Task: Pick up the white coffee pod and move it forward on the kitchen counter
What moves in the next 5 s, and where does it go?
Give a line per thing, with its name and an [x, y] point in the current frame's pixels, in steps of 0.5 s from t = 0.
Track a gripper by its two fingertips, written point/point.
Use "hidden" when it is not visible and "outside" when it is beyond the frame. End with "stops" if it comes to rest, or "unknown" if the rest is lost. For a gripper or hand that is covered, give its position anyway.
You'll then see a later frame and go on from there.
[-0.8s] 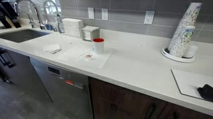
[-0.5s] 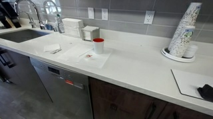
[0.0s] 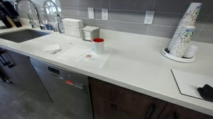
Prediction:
gripper: [21, 27]/[12, 27] [39, 27]/[34, 28] [58, 33]/[55, 36] [68, 41]/[64, 44] [73, 45]/[69, 48] [75, 44]/[71, 48] [84, 45]/[80, 49] [87, 49]/[84, 52] [89, 53]/[87, 55] [89, 55]/[88, 55] [89, 54]/[89, 54]

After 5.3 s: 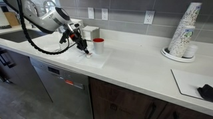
small white coffee pod: [89, 56] [87, 45] [80, 34] [79, 34] [78, 33] [76, 32] [77, 36] [79, 40] [79, 42] stops
gripper: [88, 53]/[88, 53] [87, 44]/[87, 44] [79, 34]/[79, 34] [79, 35]/[79, 35] [78, 33]/[78, 33] [74, 31]/[74, 31] [76, 35]/[75, 35] [78, 39]/[78, 39] [78, 42]/[78, 42] [77, 37]/[74, 40] [67, 32]/[59, 37]

